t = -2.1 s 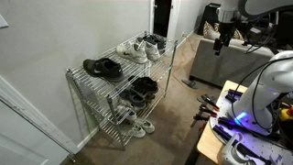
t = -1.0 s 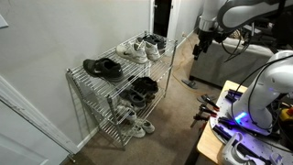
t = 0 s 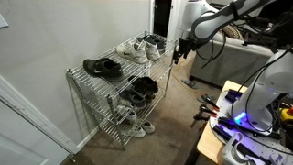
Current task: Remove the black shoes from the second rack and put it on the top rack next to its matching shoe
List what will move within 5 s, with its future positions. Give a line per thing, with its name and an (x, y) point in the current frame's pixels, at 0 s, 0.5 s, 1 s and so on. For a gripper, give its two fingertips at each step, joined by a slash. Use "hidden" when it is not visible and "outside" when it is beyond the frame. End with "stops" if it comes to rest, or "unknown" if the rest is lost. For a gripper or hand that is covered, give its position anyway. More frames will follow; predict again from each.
gripper: (184, 58)/(176, 63) (178, 54)/(169, 59) (175, 55)/(167, 60) (175, 55)/(167, 60) (174, 57)/(166, 63) (169, 60)/(161, 65) (166, 66)/(158, 71) (165, 72)/(157, 76) (164, 72)/(157, 77) (161, 76)/(153, 80) (158, 80)/(151, 84)

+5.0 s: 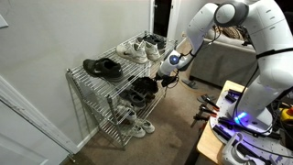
black sneaker: (144, 84) (144, 84) (147, 86) (150, 88) (155, 88) (162, 88) (168, 86) (169, 82) (166, 83) (168, 93) (173, 100)
gripper: (158, 80)/(151, 84) (156, 82)/(151, 85) (154, 83)/(153, 84) (159, 86)/(158, 87) (167, 88)/(166, 89) (174, 87)/(173, 87) (180, 84)/(180, 85) (182, 80)/(181, 81) (178, 79)/(177, 80) (182, 90)/(180, 91) (197, 111)/(195, 112)

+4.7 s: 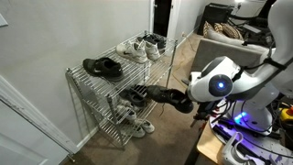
black sneaker: (170, 98) (175, 101) (175, 100) (174, 99) (166, 86) (155, 65) (139, 52) (134, 58) (131, 61) (130, 56) (127, 49)
gripper: (185, 96)/(184, 97) (201, 112)/(200, 113) (193, 98)/(191, 99) (193, 98)/(191, 99) (185, 88)/(183, 89) (173, 68)/(171, 68) (157, 55)/(155, 56) (147, 63)/(145, 64) (147, 65)/(146, 65) (145, 56)/(144, 57) (140, 52)/(138, 52)

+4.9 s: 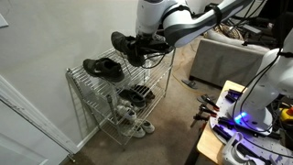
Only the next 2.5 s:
black sneaker: (128, 48) (124, 51) (119, 53) (120, 54) (120, 61) (120, 62)
gripper: (142, 50)/(140, 51) (134, 56)/(132, 56) (131, 53)/(130, 53) (131, 53)/(129, 53) (131, 53)/(125, 54) (129, 45)/(116, 47)

